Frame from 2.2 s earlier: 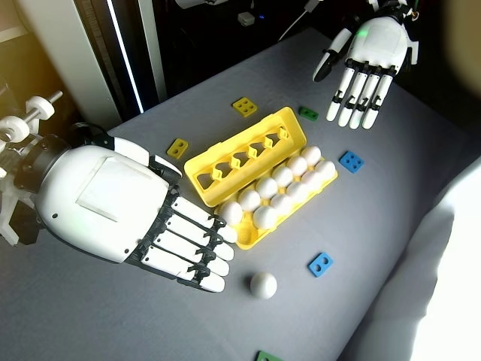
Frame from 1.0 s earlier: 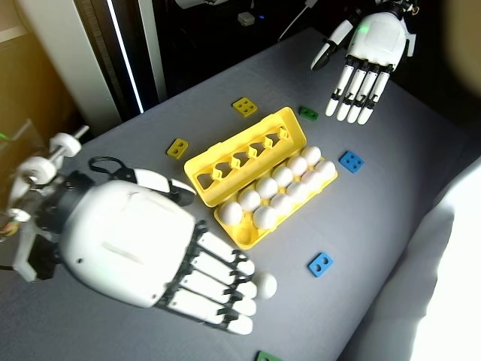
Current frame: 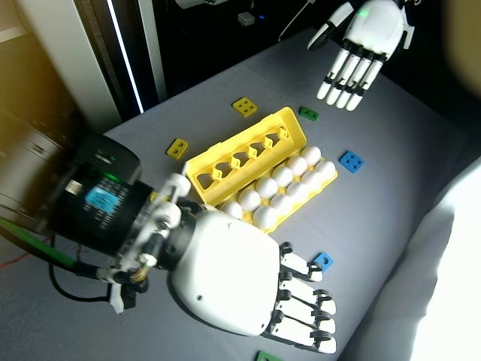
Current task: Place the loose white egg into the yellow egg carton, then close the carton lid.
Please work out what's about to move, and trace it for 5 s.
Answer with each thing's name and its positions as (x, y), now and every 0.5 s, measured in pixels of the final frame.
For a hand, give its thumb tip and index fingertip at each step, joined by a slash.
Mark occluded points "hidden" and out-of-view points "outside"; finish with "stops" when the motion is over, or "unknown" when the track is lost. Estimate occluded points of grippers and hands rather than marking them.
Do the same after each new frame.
left robot hand: (234, 224)/(320, 277) (252, 257)/(315, 303) (258, 267)/(313, 310) (258, 268)/(310, 308) (257, 265)/(308, 302) (263, 263)/(311, 298) (262, 266)/(308, 298) (254, 273)/(297, 302) (254, 273)/(293, 298) (253, 272)/(289, 293) (251, 274)/(286, 293)
right robot hand: (309, 49)/(319, 98) (301, 55)/(309, 103) (297, 60)/(304, 106) (296, 63)/(303, 109) (297, 65)/(304, 111) (295, 66)/(302, 112) stops

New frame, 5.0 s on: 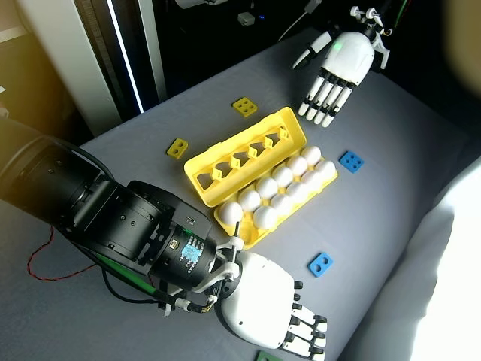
left robot hand: (251, 274)/(286, 293) (251, 274)/(286, 293) (253, 274)/(284, 291) (253, 275)/(281, 291) (253, 277)/(279, 290) (252, 278)/(277, 291) (252, 278)/(277, 291) (261, 259)/(285, 272) (263, 237)/(287, 250) (258, 220)/(282, 233) (254, 213)/(278, 226)

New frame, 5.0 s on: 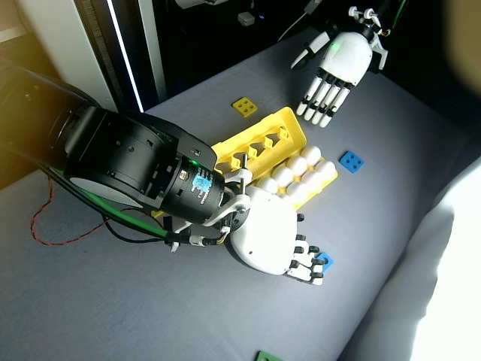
left robot hand: (254, 213)/(278, 226) (250, 217)/(274, 229) (246, 219)/(270, 232) (243, 221)/(268, 234) (242, 222)/(268, 235) (243, 218)/(272, 235) (251, 202)/(290, 235) (254, 198)/(300, 238) (225, 187)/(287, 241) (206, 173)/(271, 231) (191, 170)/(254, 228)
right robot hand: (292, 68)/(298, 114) (291, 68)/(298, 114) (290, 68)/(297, 114) (290, 67)/(297, 114) (290, 67)/(297, 114) (290, 67)/(297, 114) (290, 67)/(297, 114) (287, 65)/(293, 111) (279, 61)/(285, 109) (270, 61)/(274, 110) (262, 66)/(264, 113)

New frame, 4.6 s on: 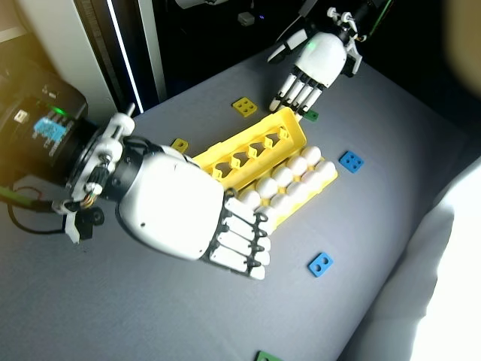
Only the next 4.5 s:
yellow egg carton: (261, 178) (261, 178) (269, 183) (276, 187) (277, 188) stops
left robot hand: (203, 170)/(268, 228) (188, 170)/(250, 228) (180, 177)/(246, 233) (175, 182)/(242, 238) (177, 184)/(242, 241) (179, 186)/(242, 244) (176, 183)/(241, 240) stops
right robot hand: (268, 62)/(271, 110) (260, 67)/(262, 114) (271, 70)/(277, 118) (282, 71)/(292, 121) (293, 66)/(306, 115) (304, 61)/(320, 110) (310, 31)/(324, 80) (310, 24)/(324, 72) (304, 27)/(316, 75) (299, 29)/(310, 77)

